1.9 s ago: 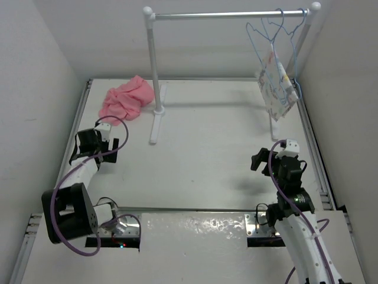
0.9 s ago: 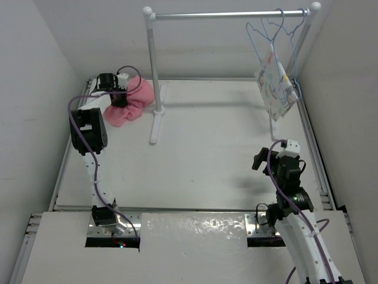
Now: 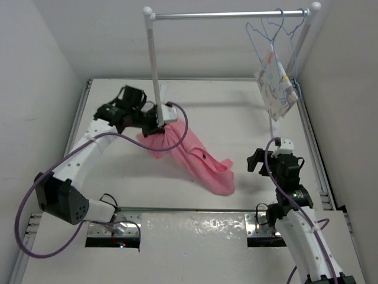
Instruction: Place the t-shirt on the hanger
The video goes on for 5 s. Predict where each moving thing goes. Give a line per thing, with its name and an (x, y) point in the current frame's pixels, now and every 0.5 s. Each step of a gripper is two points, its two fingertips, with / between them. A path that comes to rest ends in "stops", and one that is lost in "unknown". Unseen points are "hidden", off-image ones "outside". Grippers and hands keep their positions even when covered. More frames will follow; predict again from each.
pink t-shirt: (190, 156) (183, 161) (176, 167) (176, 166) (182, 163) (198, 158) (202, 157) stops
robot's left gripper: (164, 128)/(165, 130) (150, 135)/(155, 149) (175, 143)/(181, 156) (177, 157)/(177, 158) (182, 121)/(183, 123) (199, 168)/(194, 185) (174, 136)/(177, 143) (175, 111)/(183, 118) (174, 120)/(180, 126) stops
robot's right gripper: (248, 158)/(268, 160) (216, 165)/(234, 158) (209, 162)/(222, 158) (217, 162)/(218, 162) (222, 125)/(223, 125) (183, 106)/(195, 99) (216, 122)/(219, 122) (205, 150)/(217, 149) (201, 153)/(213, 151) stops

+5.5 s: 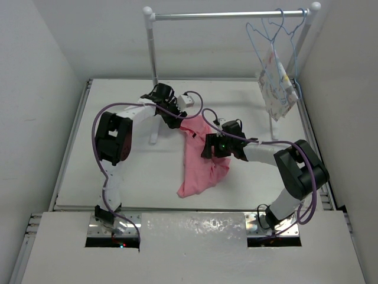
pink t-shirt: (202, 157) (202, 157) (202, 156) (207, 153) (213, 150) (216, 152) stops
robot's left gripper: (176, 119)/(180, 127) (176, 120)/(180, 127) (178, 121)/(179, 121) (176, 107)/(177, 108) (186, 136)/(187, 138) (181, 149)/(183, 154) (177, 138)/(179, 144) (173, 139)/(176, 144) stops
robot's right gripper: (202, 155)/(213, 154) (202, 155)/(213, 154) (208, 155)/(208, 155) (214, 126)/(215, 125) (233, 167)/(251, 161) (231, 152)/(247, 148) (250, 66)/(273, 61) (273, 47)/(290, 46) (270, 58)/(277, 57) (268, 69)/(268, 68) (273, 59)/(274, 59)

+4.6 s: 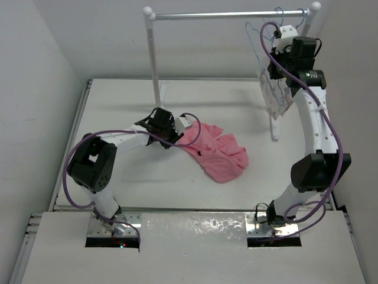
pink t-shirt: (216, 152) (216, 152) (216, 152) (216, 152) (216, 152) (216, 152) (216, 152) (215, 149) (213, 146) stops
blue wire hanger: (268, 54) (263, 52) (247, 91) (245, 112) (244, 117) (243, 119) (238, 133) (229, 144) (223, 154) (216, 155) (217, 142)
robot's left gripper: (171, 140)/(174, 144) (174, 136)/(177, 142) (181, 143)/(182, 149) (183, 140)/(184, 145) (184, 139)/(187, 145) (185, 139)/(187, 145) (184, 132)/(185, 134) (187, 123)/(188, 124) (188, 125)/(189, 126) (189, 131)/(190, 132) (190, 120)/(190, 121)
robot's right gripper: (270, 68)/(270, 68) (263, 68)/(264, 68) (249, 106)/(249, 106) (247, 124)/(247, 124) (245, 129)/(246, 129) (245, 131)/(245, 131) (239, 144)/(240, 144) (234, 158)/(234, 157) (224, 165)/(225, 165) (220, 162)/(220, 162) (220, 149)/(220, 149)

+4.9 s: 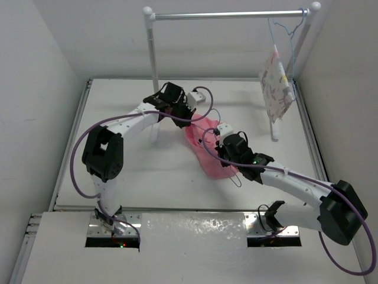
pink t-shirt: (211, 146) (210, 143) (211, 138) (205, 139) (197, 137) (198, 141) (195, 142) (190, 140) (187, 138) stops
blue wire hanger: (217, 146) (217, 134) (212, 123) (208, 133) (206, 135) (206, 136) (206, 134) (199, 118) (195, 109) (191, 104) (191, 107)
robot's left gripper: (190, 124)/(191, 125) (192, 116)/(193, 117) (200, 113)/(200, 115) (192, 122)/(195, 132) (163, 94)/(168, 107) (176, 111)/(175, 127) (184, 127)/(184, 129) (180, 124)/(181, 125) (177, 118)/(178, 119) stops
robot's right gripper: (218, 154)/(219, 154) (220, 141)/(220, 141) (215, 130)/(215, 130) (208, 143)/(209, 143) (206, 143)/(206, 142) (204, 144)/(205, 143) (203, 144)/(203, 144) (199, 123)/(212, 112) (210, 119)/(222, 117) (198, 127)/(204, 127) (199, 130)/(200, 131)

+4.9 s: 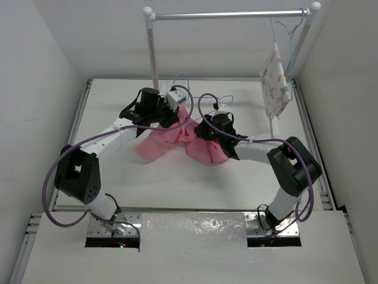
pink t-shirt: (184, 137) (188, 138) (190, 137) (189, 136) (189, 135) (188, 136) (188, 138) (188, 139) (195, 145) (204, 147) (227, 135)
blue wire hanger: (191, 104) (193, 116) (193, 122) (193, 124) (194, 123) (194, 124) (196, 125) (197, 127) (204, 127) (214, 126) (236, 107)
robot's left gripper: (178, 119)/(179, 120) (171, 123)/(172, 124) (165, 122)/(165, 124) (167, 122)/(167, 124) (165, 123)/(165, 124) (167, 126)/(167, 127) (174, 132)/(174, 134) (177, 133)/(177, 134) (177, 128)/(177, 130) (173, 121)/(174, 123) (161, 94)/(165, 108)
robot's right gripper: (195, 129)/(201, 130) (227, 128)/(227, 128) (232, 126)/(233, 126) (236, 124)/(237, 124) (241, 124)/(241, 124) (230, 122)/(231, 122) (212, 128)/(222, 120) (200, 132)/(205, 125) (206, 132)/(206, 132) (220, 127)/(221, 127) (238, 115)/(238, 114)

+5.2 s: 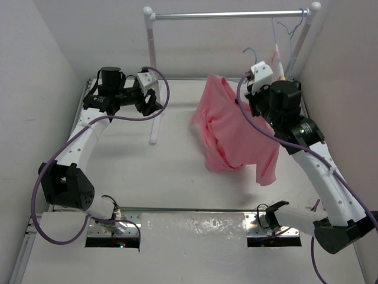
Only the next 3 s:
pink t-shirt: (237, 130) (248, 89) (254, 95) (251, 92) stops
blue wire hanger: (246, 99) (273, 43) (273, 50) (271, 53) stops
robot's left gripper: (156, 93)/(162, 106) (151, 114)/(158, 126) (151, 114)/(158, 125) (151, 118)/(158, 129) (137, 122)/(147, 130) (112, 133)/(125, 136) (112, 134)/(124, 137)
robot's right gripper: (250, 95)/(251, 95) (275, 41)/(276, 40) (272, 43)/(273, 42) (265, 67)/(277, 66) (251, 104)/(276, 100) (242, 164)/(261, 167) (253, 161)/(272, 167)

